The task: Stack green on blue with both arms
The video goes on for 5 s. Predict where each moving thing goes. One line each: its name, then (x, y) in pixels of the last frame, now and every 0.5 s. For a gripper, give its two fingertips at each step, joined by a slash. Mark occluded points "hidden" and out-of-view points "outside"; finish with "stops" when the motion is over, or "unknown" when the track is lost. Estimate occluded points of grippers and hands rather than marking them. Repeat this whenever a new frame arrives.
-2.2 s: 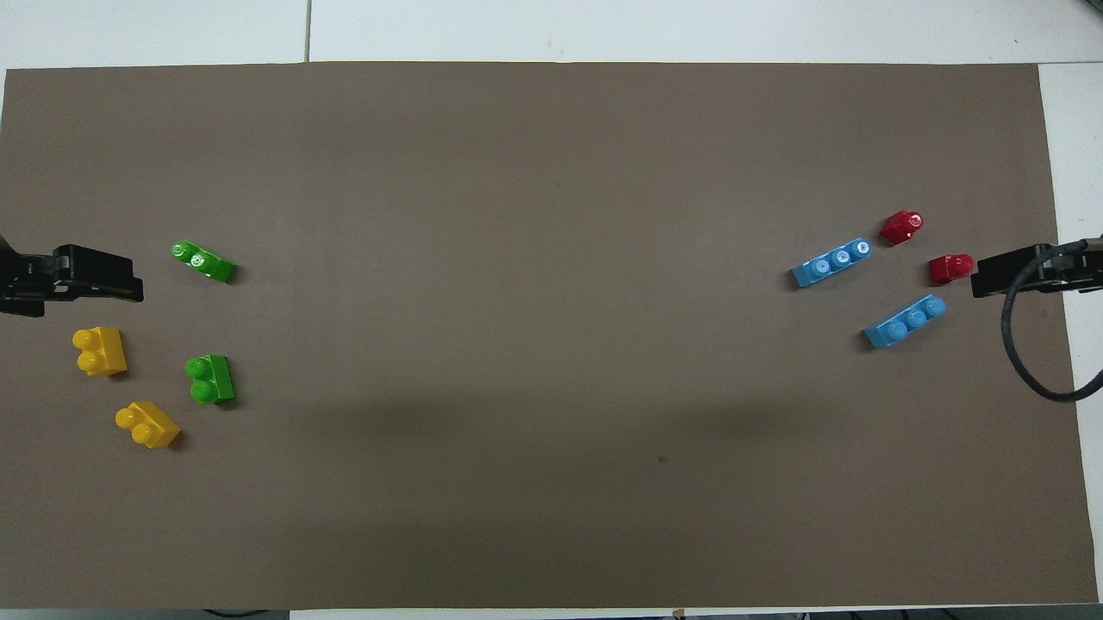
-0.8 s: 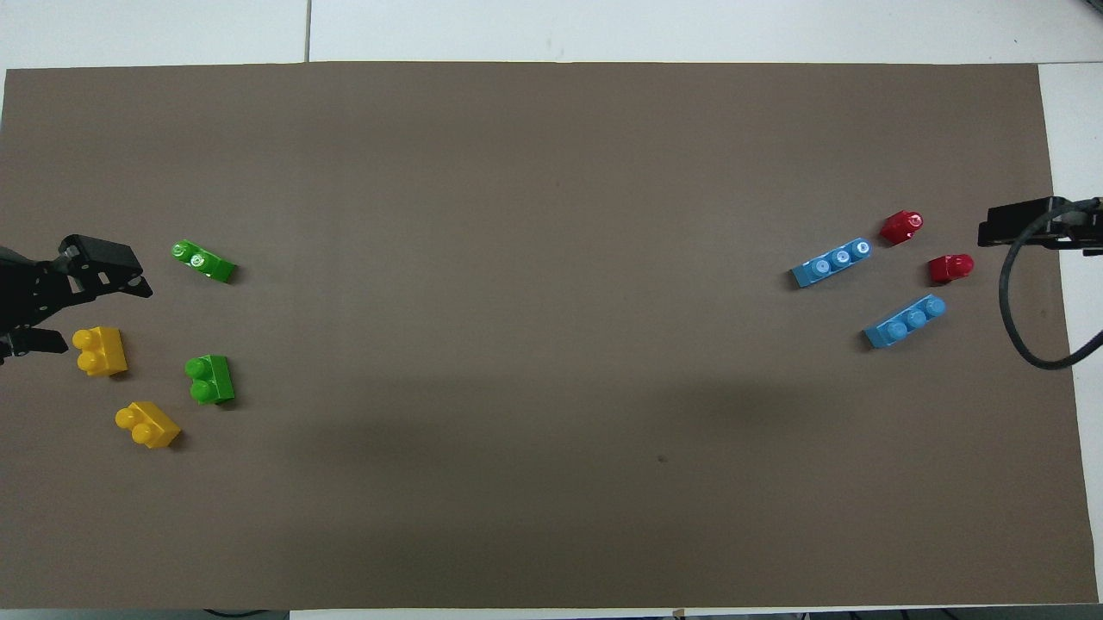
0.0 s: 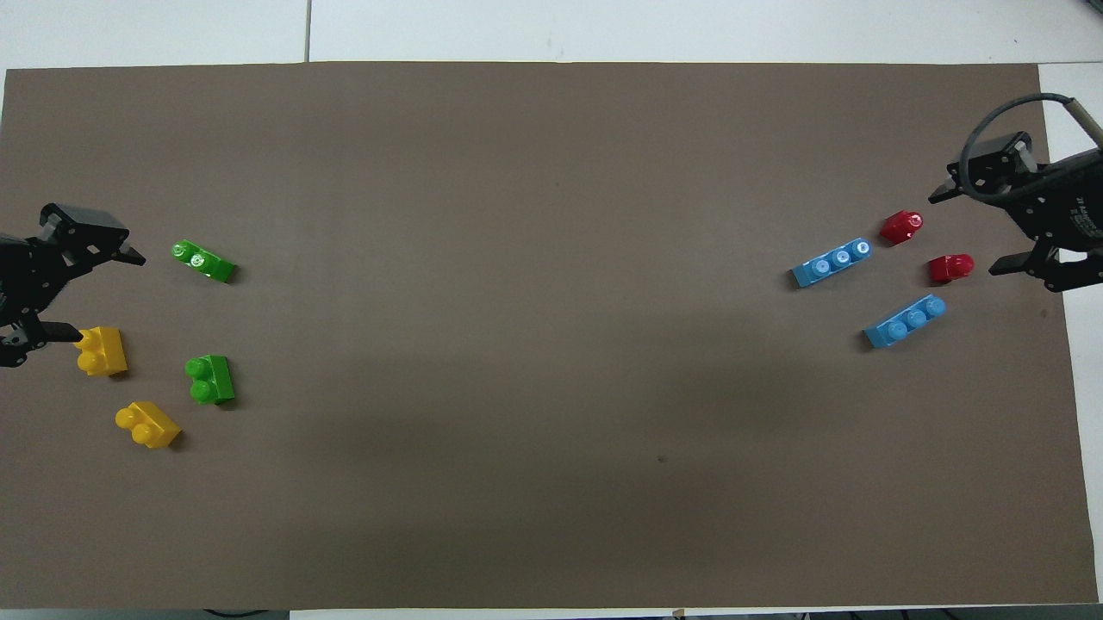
long blue brick: (831, 262) (831, 262) (831, 262) (831, 262) (831, 262) (831, 262) (831, 262) (831, 262) (830, 260) (825, 254) (810, 248)
robot's left gripper: (123, 249)/(72, 323) (115, 242)/(81, 316) (146, 234)/(118, 300) (156, 244)/(124, 305) (175, 241)/(145, 300) (181, 220)/(155, 277) (189, 217)/(164, 273) (195, 223)/(171, 278) (198, 229)/(176, 278) (198, 242)/(189, 262) (188, 224)/(179, 245)
robot's right gripper: (981, 257)/(933, 186) (921, 246)/(889, 178) (908, 248)/(884, 183) (893, 255)/(871, 194) (878, 256)/(854, 198) (860, 261)/(836, 206) (858, 267)/(834, 213) (854, 267)/(833, 212) (850, 264)/(834, 220) (844, 253)/(835, 228) (840, 250)/(832, 230)

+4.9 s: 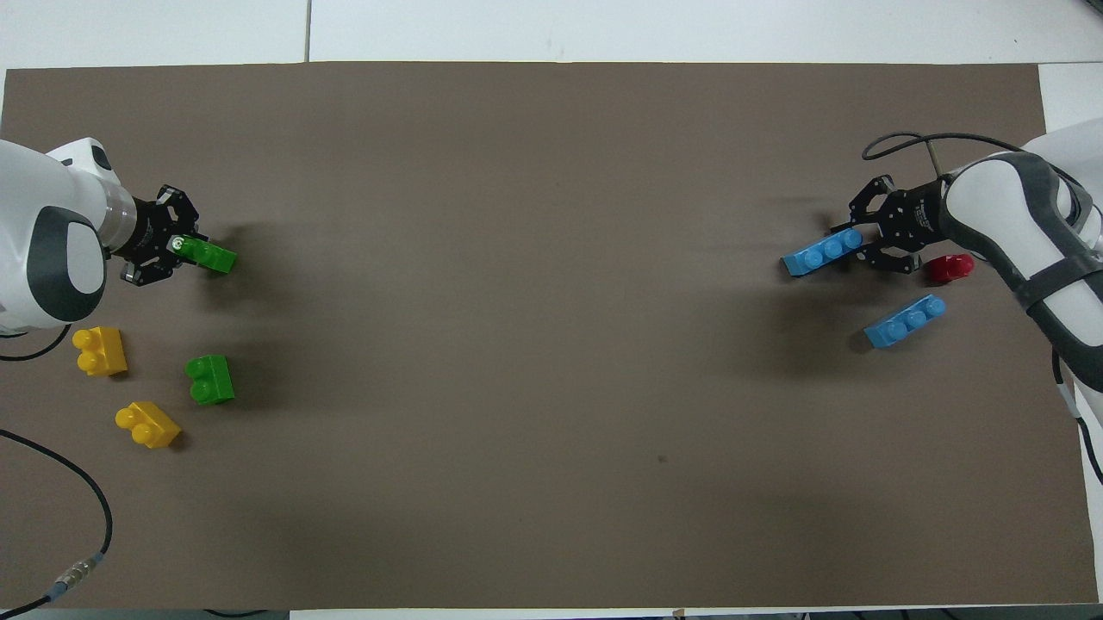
long green brick: (203, 253) (184, 238) (189, 243) (250, 243) (319, 248) (384, 256) (482, 279) (517, 286) hidden hidden hidden
long blue brick: (822, 251) (776, 239) (707, 226) (618, 244) (590, 261) (582, 275) (576, 281) (576, 281) (576, 281) (576, 281) hidden
robot's left gripper: (195, 231)/(186, 251) (180, 220)/(169, 243) (187, 224)/(177, 249) (237, 226)/(235, 253) (302, 234)/(303, 262) (393, 250)/(396, 277) (472, 270)/(477, 295) (515, 278)/(521, 302) (538, 269)/(543, 292) (547, 268)/(552, 291) (551, 271)/(556, 294)
robot's right gripper: (842, 250)/(835, 230) (795, 239)/(788, 218) (697, 230)/(692, 207) (624, 248)/(623, 225) (618, 269)/(618, 247) (600, 286)/(600, 264) stops

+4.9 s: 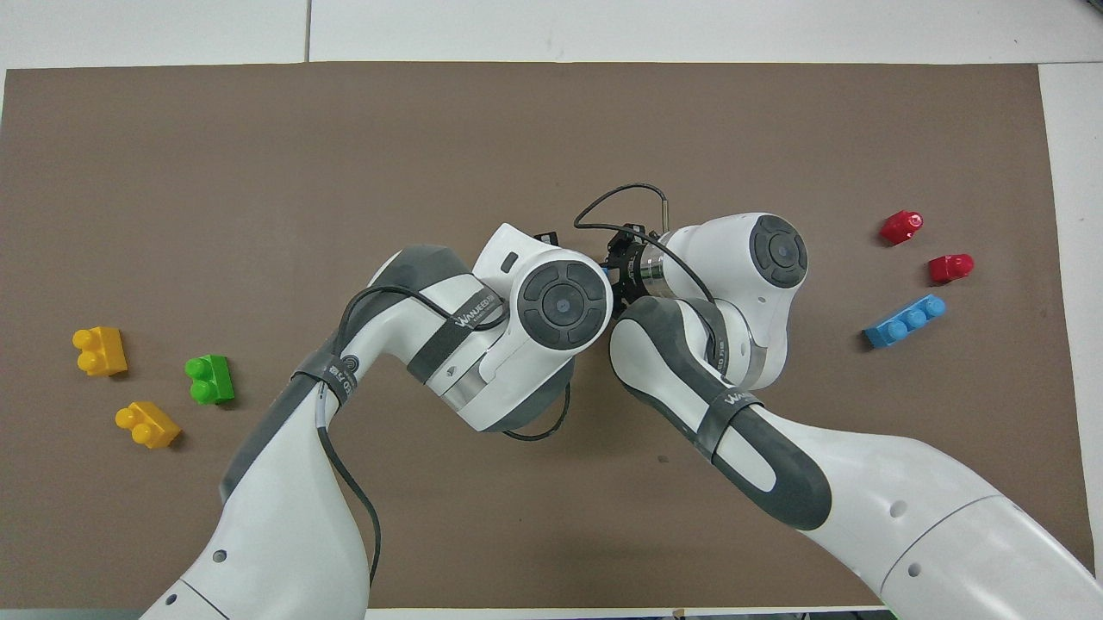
robot's left gripper: (551, 271)/(556, 294) (546, 268)/(551, 291) (547, 268)/(550, 290) (540, 257)/(544, 317) (497, 226)/(503, 287) (434, 190)/(439, 255) (385, 177)/(387, 242) (330, 162)/(320, 227) (261, 162)/(231, 224) (189, 173)/(134, 226) (129, 193)/(53, 232)
robot's right gripper: (601, 289)/(601, 267) (601, 288)/(602, 267) (601, 289)/(601, 267) (601, 288)/(602, 267) (602, 288)/(603, 266) (607, 303)/(609, 252) (611, 302)/(613, 244) (659, 287)/(662, 229) (753, 271)/(734, 212) (847, 252)/(795, 212) (925, 243)/(850, 227)

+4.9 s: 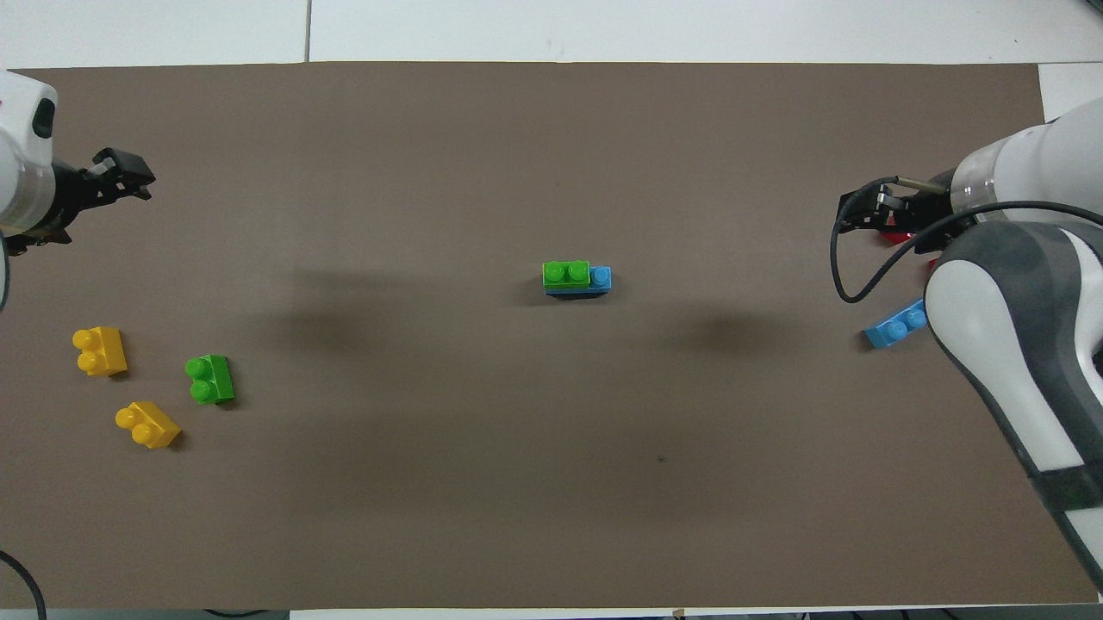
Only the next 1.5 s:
robot's left gripper: (136, 190)/(62, 232) (120, 221)/(31, 246) (138, 262)/(50, 273) (143, 259)/(55, 269)
robot's right gripper: (916, 243)/(843, 224) (975, 264)/(890, 265) (1037, 284)/(943, 284) (1061, 270)/(965, 269)

